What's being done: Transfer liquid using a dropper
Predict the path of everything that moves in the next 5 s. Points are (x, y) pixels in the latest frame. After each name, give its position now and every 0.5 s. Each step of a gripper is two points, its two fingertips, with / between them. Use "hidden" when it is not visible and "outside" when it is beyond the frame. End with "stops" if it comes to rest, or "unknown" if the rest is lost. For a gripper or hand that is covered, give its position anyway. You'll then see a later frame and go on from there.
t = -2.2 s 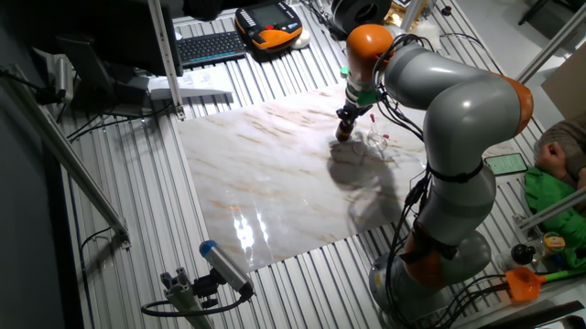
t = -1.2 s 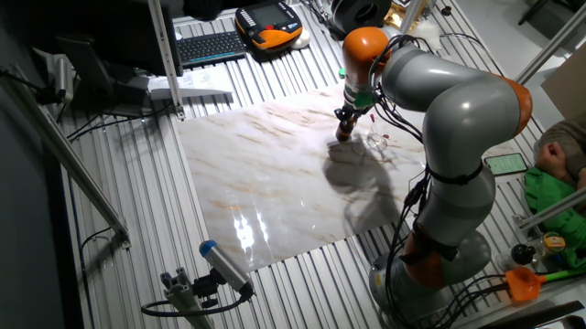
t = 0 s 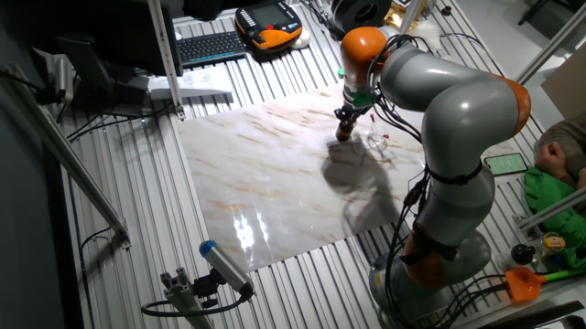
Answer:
clear dropper with red bulb: (345, 130) (345, 131) (345, 131) (345, 131) (345, 129) (347, 124) (350, 121) (353, 118) (355, 115) stops
gripper: (347, 121)/(351, 120) (345, 122)/(352, 120) (345, 122)/(352, 120) (346, 122)/(350, 121) (347, 121)/(350, 120) (350, 116)/(352, 115) (352, 114)/(354, 113) (356, 112)/(358, 111) (360, 107)/(362, 106) (361, 102)/(363, 101) (356, 101)/(359, 100)

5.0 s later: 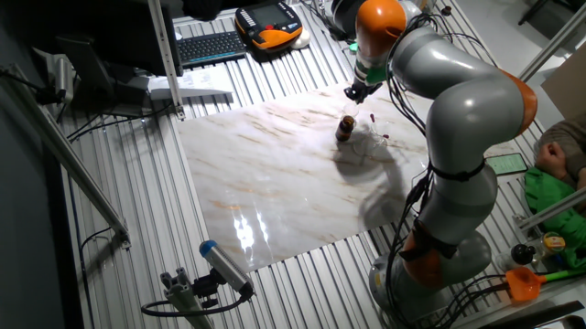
clear dropper with red bulb: (355, 111) (353, 115) (353, 117) (353, 120) stops
gripper: (356, 101)/(359, 100) (354, 103)/(356, 102) (353, 106)/(355, 106) (352, 108)/(355, 107) (353, 109)/(356, 108) stops

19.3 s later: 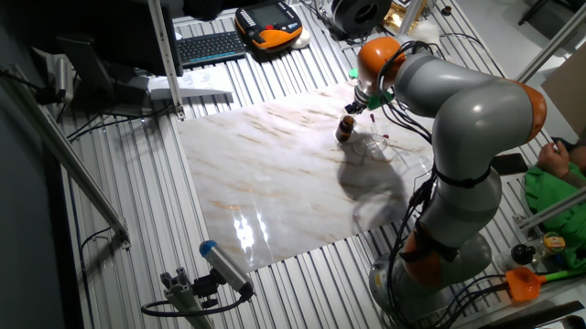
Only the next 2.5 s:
gripper: (356, 111)/(358, 110) (354, 112)/(360, 109) (353, 111)/(360, 108) (357, 106)/(363, 103) (365, 102)/(365, 102) (365, 107)/(365, 107)

